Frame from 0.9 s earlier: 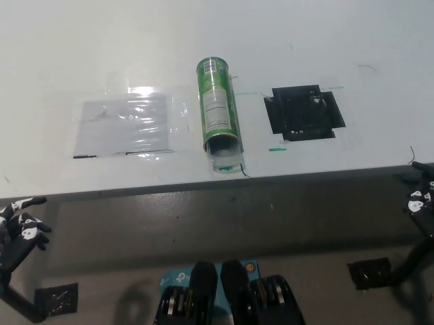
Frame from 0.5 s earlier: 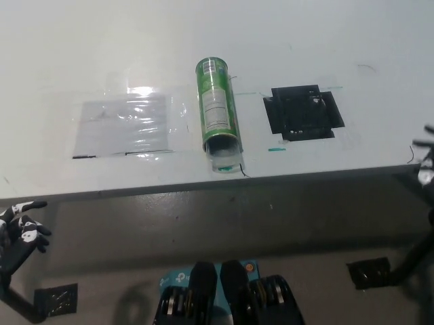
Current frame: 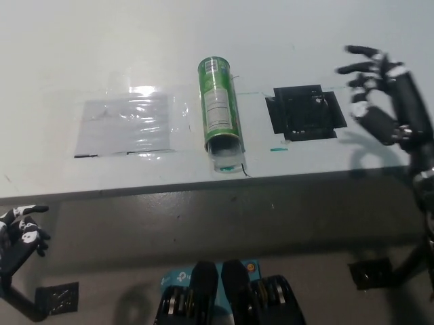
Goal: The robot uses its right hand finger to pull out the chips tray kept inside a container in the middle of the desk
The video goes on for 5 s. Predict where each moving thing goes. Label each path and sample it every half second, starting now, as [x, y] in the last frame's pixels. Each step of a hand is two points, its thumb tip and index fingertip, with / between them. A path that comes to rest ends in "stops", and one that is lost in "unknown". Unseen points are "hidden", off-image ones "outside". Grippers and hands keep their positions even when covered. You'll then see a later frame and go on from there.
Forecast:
clear plastic chips tray: [220, 119] [220, 119] [220, 119] [220, 119] [220, 120] [221, 127] [221, 137] [222, 142] [221, 145] stops
left robot hand: [28, 218]/[49, 209] [26, 216]/[49, 201] [24, 211]/[46, 195] [25, 209]/[47, 193] [26, 207]/[48, 190] [26, 204]/[48, 188] [26, 204]/[49, 188] [26, 203]/[48, 188] [26, 206]/[50, 191] [26, 213]/[50, 200] [26, 217]/[50, 203]
right robot hand: [358, 89]/[345, 48] [296, 106]/[271, 80] [268, 130]/[244, 117] [245, 146]/[227, 142] [237, 153]/[223, 150] [244, 169]/[225, 164] [252, 191]/[228, 181] [254, 203]/[229, 189] [256, 185]/[232, 172] [273, 133]/[245, 121] [365, 59]/[336, 31]

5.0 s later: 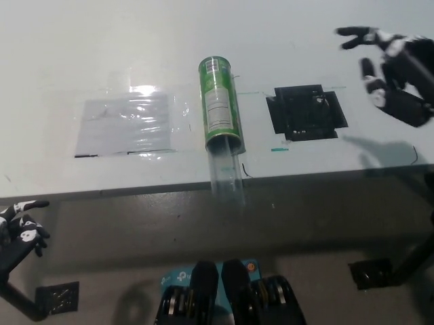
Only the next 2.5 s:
right robot hand: [365, 59]/[336, 31] [402, 118]/[389, 87] [409, 148]/[401, 119] [404, 188]/[401, 154] [405, 196]/[399, 168] [407, 194]/[403, 167]

